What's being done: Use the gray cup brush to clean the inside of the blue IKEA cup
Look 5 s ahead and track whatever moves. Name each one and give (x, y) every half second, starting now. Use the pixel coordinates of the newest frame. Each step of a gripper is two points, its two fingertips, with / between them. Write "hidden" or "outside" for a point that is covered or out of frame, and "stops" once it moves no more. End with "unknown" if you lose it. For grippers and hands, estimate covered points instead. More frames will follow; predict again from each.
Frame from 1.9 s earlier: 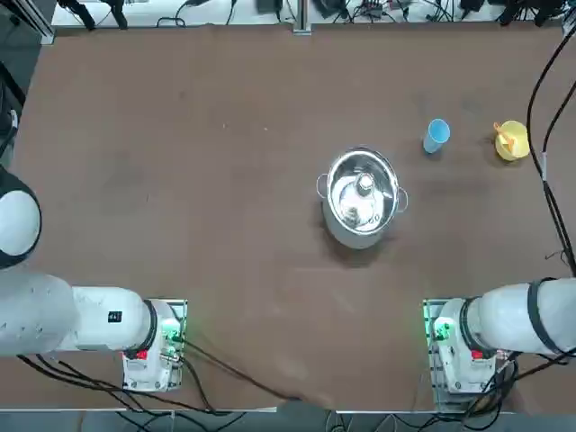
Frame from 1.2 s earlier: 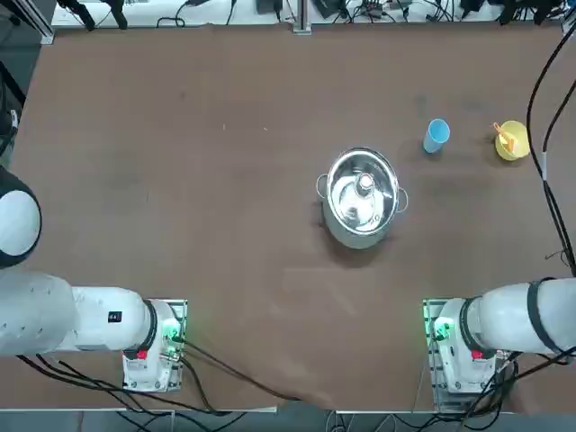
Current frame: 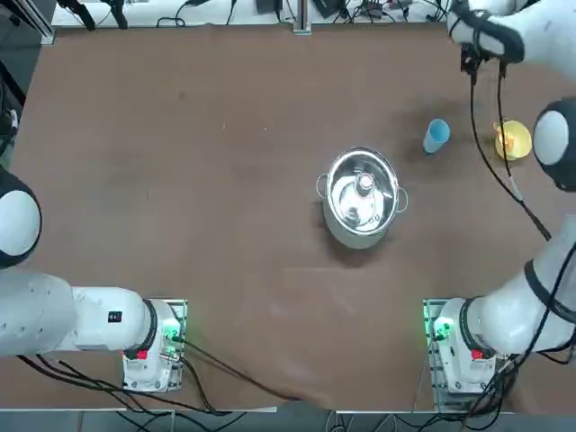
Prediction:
orange cup brush: (505, 137) (505, 137) (505, 137) (505, 137) (505, 137) (505, 137) (505, 137) (505, 137) (515, 122) (512, 104) (483, 94)
right gripper: (472, 84)/(502, 78) (478, 107)/(502, 102) (478, 125)/(501, 119) (482, 129)/(503, 124) (486, 129)/(503, 124) (490, 129)/(501, 125) (493, 128)/(500, 125) (494, 128)/(500, 125) (506, 110)/(513, 108) (507, 88)/(515, 87) (483, 75)/(491, 75)

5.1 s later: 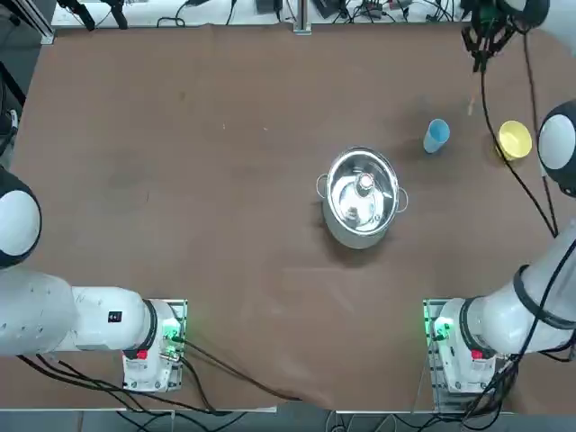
orange cup brush: (474, 92) (450, 99) (438, 110) (440, 118) (444, 120) (444, 124) (446, 129) (444, 128) (437, 127) (438, 131) (444, 133)
right gripper: (475, 72)/(483, 73) (452, 80)/(460, 81) (441, 92)/(448, 93) (443, 100)/(450, 102) (447, 101)/(455, 103) (447, 106)/(454, 108) (449, 113)/(456, 114) (447, 112)/(454, 113) (439, 110)/(446, 112) (439, 116)/(446, 117) (447, 118)/(454, 120)

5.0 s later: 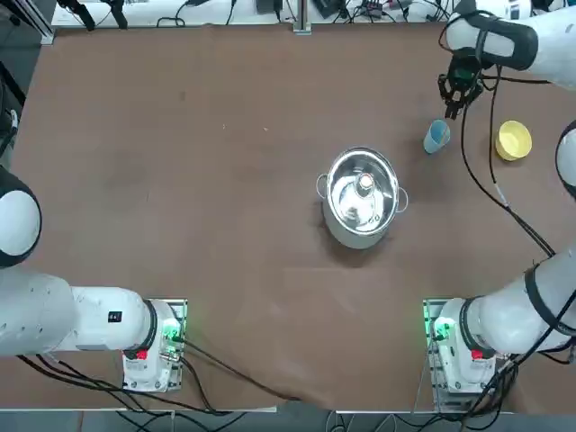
orange cup brush: (444, 133) (451, 121) (438, 121) (436, 131) (444, 132) (448, 127) (440, 124) (442, 126) (444, 129) (448, 128) (459, 117)
right gripper: (447, 118)/(454, 120) (455, 104)/(461, 105) (441, 103)/(447, 104) (437, 113)/(445, 115) (446, 116)/(453, 118) (450, 109)/(456, 111) (441, 106)/(448, 108) (444, 109)/(450, 111) (446, 111)/(453, 113) (451, 111)/(457, 112) (461, 99)/(468, 101)

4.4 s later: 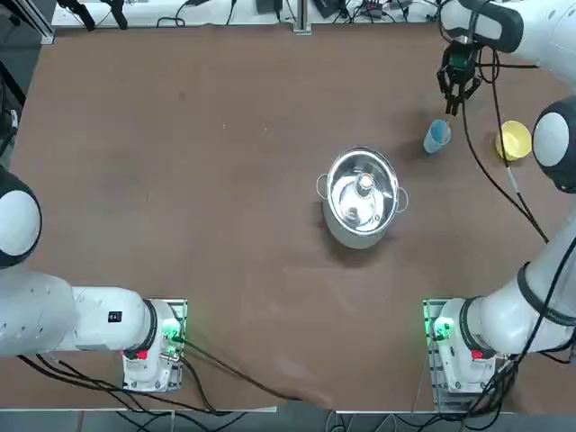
orange cup brush: (445, 131) (457, 120) (468, 110) (479, 99) (510, 108) (519, 126) (517, 135) (513, 137) (509, 136) stops
right gripper: (448, 113)/(455, 115) (458, 102)/(465, 104) (469, 91)/(476, 92) (479, 79)/(486, 80) (505, 91)/(513, 90) (515, 110)/(522, 109) (514, 123)/(521, 121) (510, 119)/(523, 116) (505, 111)/(526, 106) (500, 103)/(530, 95) (499, 71)/(531, 64)

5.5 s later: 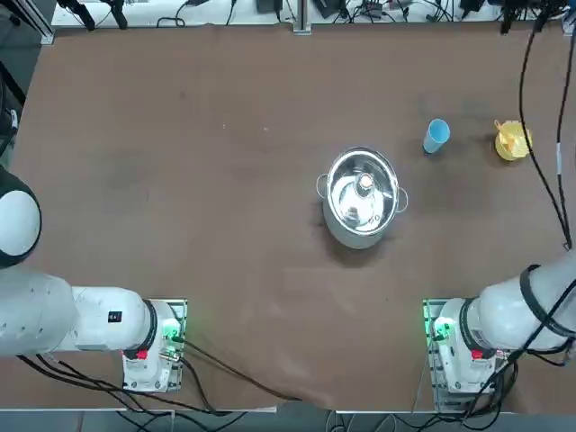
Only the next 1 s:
right gripper: (504, 33)/(537, 31) (505, 20)/(540, 22) (503, 21)/(539, 22)

